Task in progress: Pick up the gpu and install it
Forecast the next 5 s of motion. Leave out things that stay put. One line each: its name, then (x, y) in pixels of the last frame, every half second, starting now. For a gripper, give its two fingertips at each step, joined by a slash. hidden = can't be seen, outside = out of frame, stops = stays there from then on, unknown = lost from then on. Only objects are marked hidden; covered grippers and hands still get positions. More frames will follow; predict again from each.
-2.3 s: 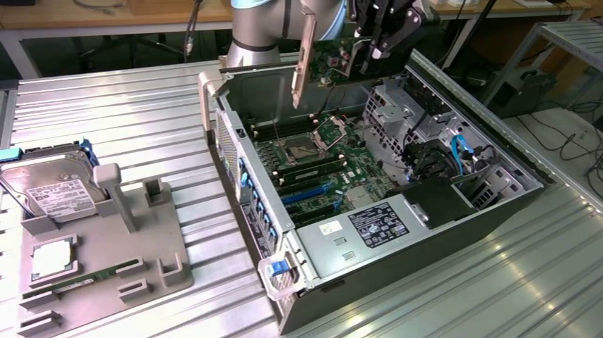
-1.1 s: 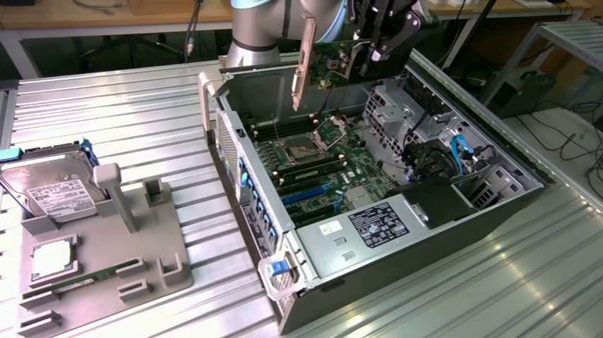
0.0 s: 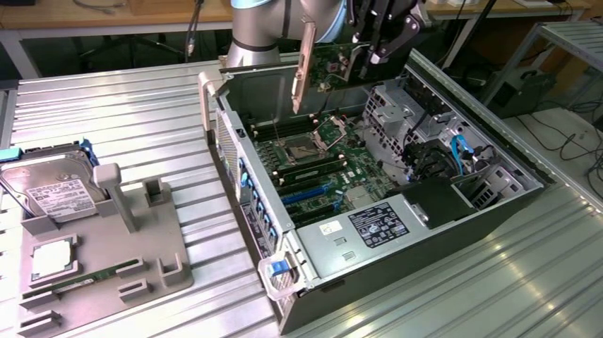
green graphics card with black fan: (351, 66) (350, 68) (349, 70) (348, 74) (347, 76) (347, 78) (346, 80) (345, 82) (344, 84) stops
gripper: (359, 67)/(367, 75) (358, 68)/(366, 76) (358, 71)/(365, 79) (355, 78)/(363, 86) (356, 79)/(363, 87) (355, 81)/(363, 89) (355, 82)/(362, 90) (354, 85)/(361, 93) (353, 87)/(361, 95) stops

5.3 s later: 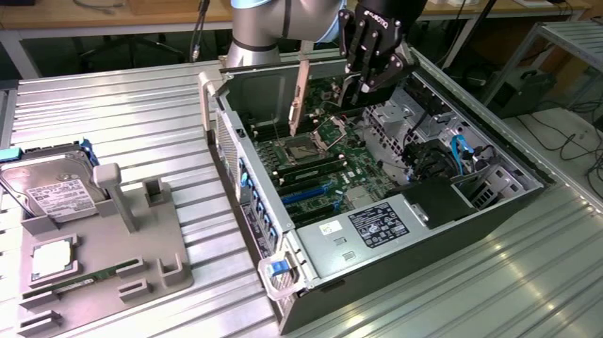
green graphics card with black fan: (342, 90) (342, 91) (342, 93) (341, 95) (340, 96) (340, 98) (339, 101) (338, 103) (337, 105) stops
gripper: (352, 93)/(359, 101) (351, 95)/(358, 103) (350, 96)/(357, 104) (350, 97)/(357, 105) (350, 99)/(356, 107) (349, 100)/(356, 108) (348, 104)/(354, 112) (347, 107)/(354, 115) (346, 109)/(353, 117) stops

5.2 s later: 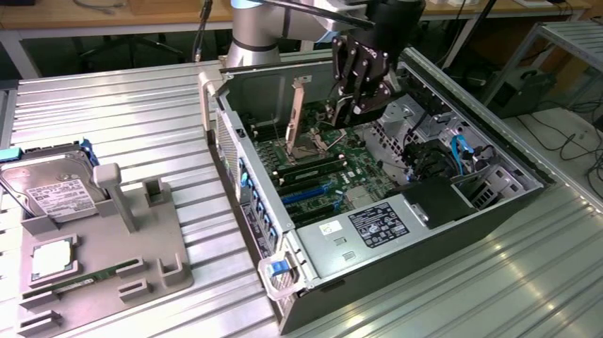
green graphics card with black fan: (335, 110) (335, 112) (335, 113) (330, 123) (325, 134) (320, 146) (314, 154) (311, 160) (310, 162) (308, 165) (305, 170)
gripper: (345, 113)/(351, 121) (344, 115)/(350, 123) (343, 117)/(350, 125) (343, 120)/(349, 127) (341, 128)/(347, 136) (330, 146)/(336, 154) (323, 156)/(328, 164) (320, 161)/(325, 169) (320, 163)/(325, 171) (317, 167)/(322, 175) (315, 170)/(320, 178)

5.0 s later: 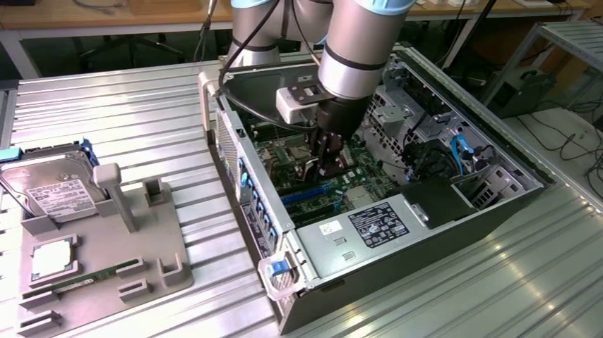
green graphics card with black fan: (305, 170) (304, 173) (301, 175) (300, 176) (299, 177) (299, 177) (299, 177) (299, 177) (299, 179) stops
gripper: (315, 170)/(320, 178) (314, 173)/(319, 181) (311, 176)/(316, 184) (309, 177)/(314, 185) (308, 177)/(313, 186) (309, 177)/(313, 185) (309, 177)/(314, 185) (309, 178)/(313, 186) stops

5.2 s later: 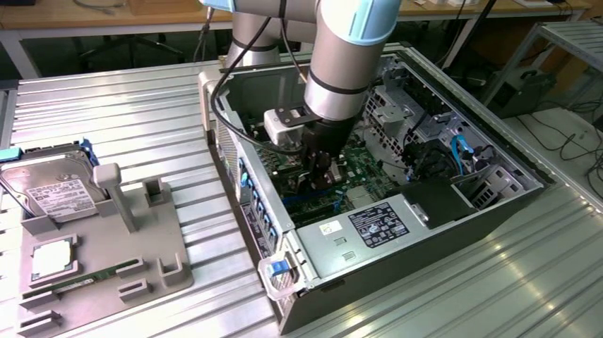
gripper: (307, 183)/(311, 191) (306, 184)/(311, 192) (306, 184)/(311, 192) (306, 186)/(310, 194) (305, 188)/(310, 196) (305, 189)/(309, 196) (305, 187)/(309, 196) (306, 179)/(312, 191) (308, 167)/(315, 179) (309, 164)/(316, 175) (312, 169)/(313, 170)

